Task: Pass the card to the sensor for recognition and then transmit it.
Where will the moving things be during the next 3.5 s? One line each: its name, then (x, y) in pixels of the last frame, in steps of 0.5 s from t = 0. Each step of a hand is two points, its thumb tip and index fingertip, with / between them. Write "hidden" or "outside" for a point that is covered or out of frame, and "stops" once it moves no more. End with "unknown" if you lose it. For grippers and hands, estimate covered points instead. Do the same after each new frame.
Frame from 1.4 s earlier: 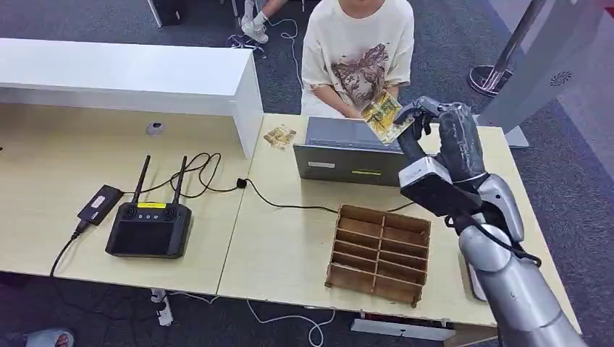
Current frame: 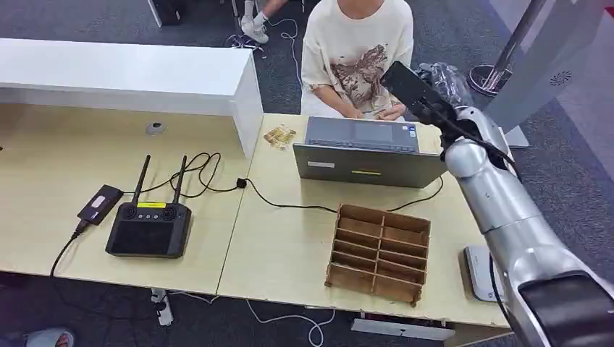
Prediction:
yellow printed card: hidden (440, 104) (441, 104) (440, 106) (439, 106) (430, 90) (409, 77) (387, 107)
five-fingered robot hand: (420, 107)/(418, 98) (440, 108)/(439, 98) (450, 109)/(449, 99) (451, 110)/(451, 100) (449, 112)/(452, 99) (442, 118)/(463, 86) (443, 119)/(468, 77) (444, 117)/(471, 76)
human hand on the right: (380, 113)/(378, 119) (400, 101)/(408, 111) (431, 98)/(432, 109) (440, 101)/(439, 112) (441, 101)/(439, 111) (431, 87)/(425, 93) (411, 74)/(405, 80) (391, 108)/(389, 115)

